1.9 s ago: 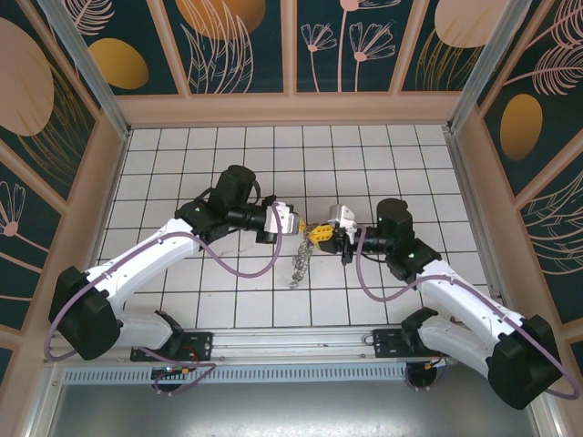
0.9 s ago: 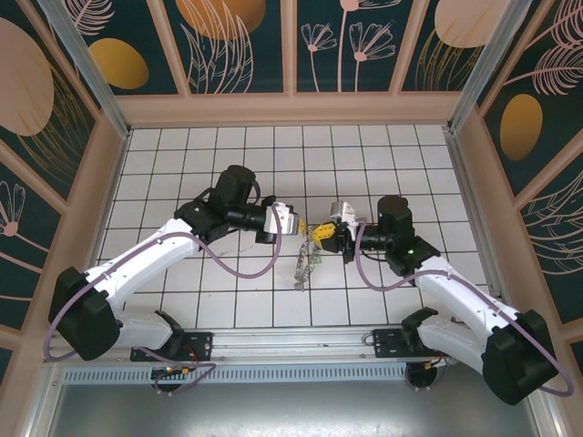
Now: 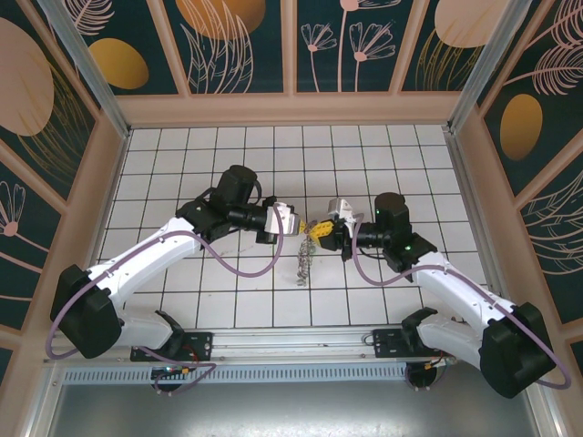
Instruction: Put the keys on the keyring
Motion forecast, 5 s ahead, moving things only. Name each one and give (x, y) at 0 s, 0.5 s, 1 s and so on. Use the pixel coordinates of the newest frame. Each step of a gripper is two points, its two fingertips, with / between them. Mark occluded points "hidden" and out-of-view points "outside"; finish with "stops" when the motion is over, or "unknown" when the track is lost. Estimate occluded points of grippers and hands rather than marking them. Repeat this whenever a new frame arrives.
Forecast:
large metal keyring with small rings: (306, 250) (306, 246) (306, 242) (309, 239) (307, 241) (305, 240) (305, 237) (305, 236) (306, 236) (308, 245) (307, 248)
key with blue tag: (302, 282) (299, 276) (298, 272) (303, 271) (299, 273) (294, 269) (298, 268) (302, 268) (302, 269) (303, 277) (295, 275)
key with green tag: (312, 250) (312, 247) (312, 244) (313, 243) (313, 244) (314, 241) (310, 239) (308, 239) (309, 241) (310, 245) (316, 250)
robot's right gripper: (311, 234)/(311, 234) (310, 233)/(311, 233) (311, 227)/(311, 227) (312, 224)/(312, 224) (313, 220)/(313, 220) (311, 217)/(311, 217) (309, 215)/(309, 214) (310, 216)/(310, 216) (311, 217)/(311, 217) (313, 225)/(313, 224) (314, 228)/(314, 228)

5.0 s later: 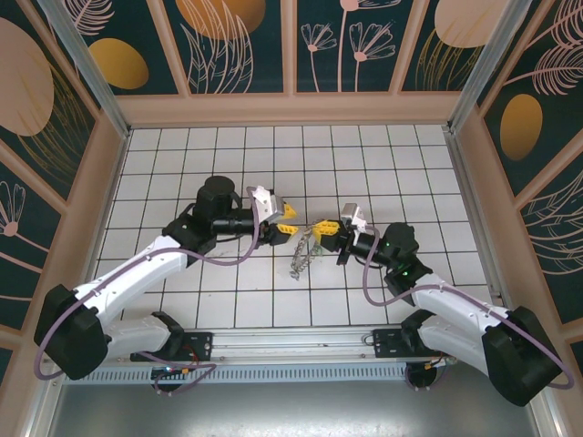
key with green tag: (316, 250) (314, 251) (312, 251) (311, 253) (312, 253) (312, 256) (302, 250) stops
robot's left gripper: (296, 216)/(298, 230) (304, 225)/(303, 234) (304, 228)/(303, 237) (304, 226)/(304, 235) (305, 229)/(304, 235) (304, 235)/(304, 236) (298, 228)/(298, 228) (296, 230)/(296, 231) (296, 232)/(296, 233) (296, 232)/(296, 236) (293, 226)/(292, 239)
robot's right gripper: (314, 228)/(314, 228) (313, 230)/(313, 230) (311, 232)/(311, 231) (310, 234)/(310, 234) (309, 234)/(309, 234) (309, 235)/(309, 235) (308, 232)/(310, 222) (307, 241)/(308, 230) (302, 239)/(303, 230) (300, 235)/(300, 235) (303, 232)/(303, 232)

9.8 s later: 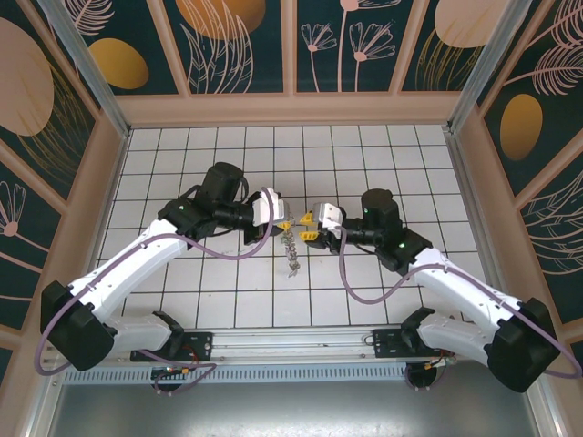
key with blue tag: (292, 273) (285, 273) (278, 272) (276, 273) (282, 274) (286, 275) (285, 273) (296, 277) (266, 271) (271, 276) (284, 282)
robot's left gripper: (289, 224)/(289, 225) (290, 225)/(290, 226) (290, 225)/(290, 225) (283, 217)/(285, 228) (286, 220)/(286, 221) (285, 221)/(286, 225) (288, 220)/(289, 225) (276, 218)/(278, 231) (280, 212)/(282, 225) (280, 215)/(281, 225) (281, 221)/(281, 230)
robot's right gripper: (299, 233)/(300, 223) (295, 228)/(296, 221) (293, 226)/(293, 226) (294, 224)/(294, 224) (294, 220)/(294, 220) (294, 221)/(294, 220) (293, 218)/(293, 218) (291, 223)/(291, 223) (288, 226)/(288, 226) stops

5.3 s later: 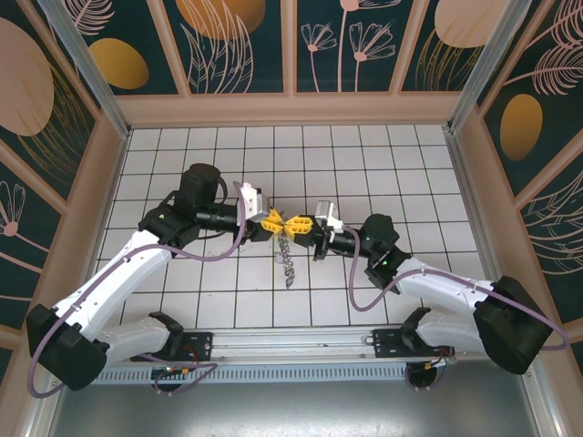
key with blue tag: (289, 282) (271, 274) (274, 276) (276, 278) (278, 279) (277, 278) (277, 276) (301, 270) (274, 269) (272, 270) (284, 273)
key with green tag: (286, 244) (299, 247) (293, 246) (287, 245) (285, 244) (290, 244) (294, 243) (288, 240) (288, 245) (285, 246) (281, 246)
robot's left gripper: (281, 222)/(282, 229) (281, 226)/(281, 226) (275, 225)/(275, 225) (272, 226)/(272, 227) (271, 228)/(271, 228) (269, 218)/(271, 229) (274, 223)/(275, 225) (276, 217)/(277, 225) (277, 214)/(277, 215) (276, 224)/(276, 224) (274, 226)/(274, 227)

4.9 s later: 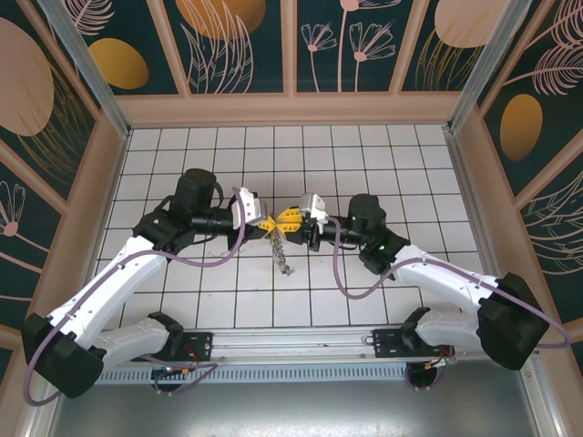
large metal keyring with small rings: (278, 242) (275, 247) (274, 250) (267, 250) (276, 245) (272, 246) (269, 251) (271, 252) (274, 251) (276, 250) (281, 247)
key with blue tag: (287, 271) (273, 282) (273, 286) (263, 283) (279, 281) (266, 283) (269, 285) (271, 284) (272, 281) (273, 284) (285, 280)
robot's right gripper: (277, 226)/(278, 219) (275, 232)/(276, 224) (277, 236)/(278, 230) (275, 234)/(275, 234) (278, 230)/(278, 230) (278, 231)/(279, 230) (280, 237)/(281, 227) (278, 241)/(278, 231) (275, 234)/(275, 234) (281, 231)/(281, 231) (283, 228)/(283, 228)

